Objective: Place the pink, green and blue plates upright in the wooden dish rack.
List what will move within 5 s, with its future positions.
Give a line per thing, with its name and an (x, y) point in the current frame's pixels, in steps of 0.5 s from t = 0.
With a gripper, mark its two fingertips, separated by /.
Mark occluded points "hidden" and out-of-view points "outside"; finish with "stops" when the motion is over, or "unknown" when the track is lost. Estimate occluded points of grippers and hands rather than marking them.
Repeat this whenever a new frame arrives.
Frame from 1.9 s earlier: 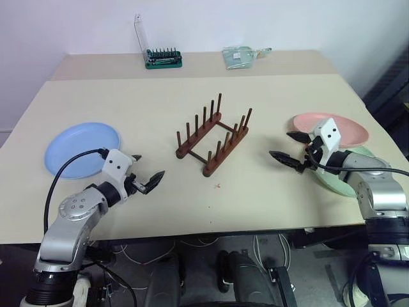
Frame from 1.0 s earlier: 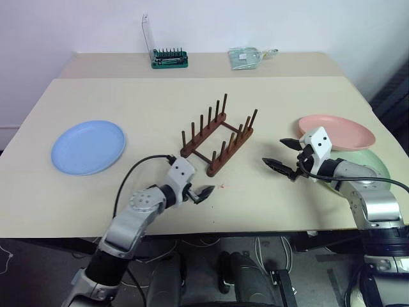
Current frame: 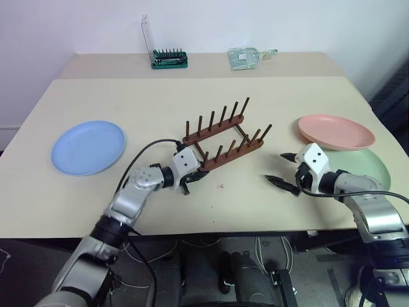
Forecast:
wooden dish rack: (224, 138) (238, 143) (240, 145) (239, 142) (236, 136) (233, 126) (234, 122) stops
pink plate: (333, 131) (333, 131) (333, 131) (333, 131) (333, 131) (333, 131) (333, 131) (326, 102) (317, 67) (309, 31) (284, 53)
left gripper: (202, 164)/(210, 171) (210, 159)/(214, 169) (206, 155)/(211, 172) (203, 155)/(208, 168) (215, 156)/(219, 161) (221, 154)/(224, 157) (230, 159)/(232, 162) (233, 162)/(235, 165) (236, 166)/(237, 168) (238, 169)/(240, 171) (235, 167)/(236, 169)
right gripper: (280, 155)/(264, 175) (283, 161)/(267, 181) (284, 162)/(267, 183) (278, 159)/(266, 173) (266, 151)/(260, 157) (272, 137)/(265, 146) (288, 125)/(275, 143) (295, 106)/(284, 121) (301, 84)/(291, 94) (307, 63)/(299, 67) (288, 53)/(283, 55)

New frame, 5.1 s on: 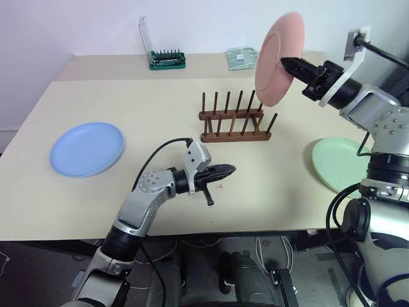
pink plate: (279, 59) (272, 89) (275, 97) (272, 97) stops
green plate: (349, 168) (349, 168) (349, 168) (349, 168) (357, 142) (352, 39) (250, 37) (243, 81) (240, 96) hidden hidden
left gripper: (235, 166)/(236, 169) (233, 166)/(235, 168) (233, 166)/(234, 169) (238, 173)/(240, 175) (239, 176)/(240, 178) (239, 176)/(241, 178) (238, 175)/(239, 177) (237, 175)/(238, 177) (222, 174)/(224, 177) (153, 167)/(157, 170) (84, 159)/(89, 164)
right gripper: (285, 58)/(280, 59) (277, 73)/(272, 75) (332, 54)/(310, 58) (324, 149)/(305, 162) (323, 148)/(318, 154) (326, 48)/(321, 52) (251, 11)/(246, 14) (250, 44)/(244, 46) (246, 53)/(238, 59) (224, 67)/(214, 86) (202, 82)/(190, 113)

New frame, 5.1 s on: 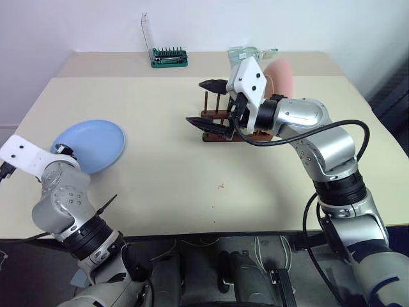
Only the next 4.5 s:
blue plate: (88, 147) (119, 116) (159, 78) (189, 46) (180, 41) (182, 32) (209, 71) (208, 96) stops
left gripper: (70, 157)/(76, 162) (96, 126)/(100, 130) (126, 82)/(130, 87) (143, 47)/(150, 49) (115, 62)/(132, 52) (128, 125)/(142, 129) (185, 151)/(196, 162) (186, 152)/(197, 162) (181, 152)/(192, 161) (155, 161)/(167, 169)
right gripper: (198, 84)/(185, 118) (192, 83)/(182, 118) (184, 81)/(178, 117) (178, 80)/(176, 111) (176, 72)/(177, 79) (176, 25)/(170, 28) (206, 49)/(201, 51) (208, 60)/(200, 65) (241, 51)/(221, 69) (296, 143)/(282, 159)

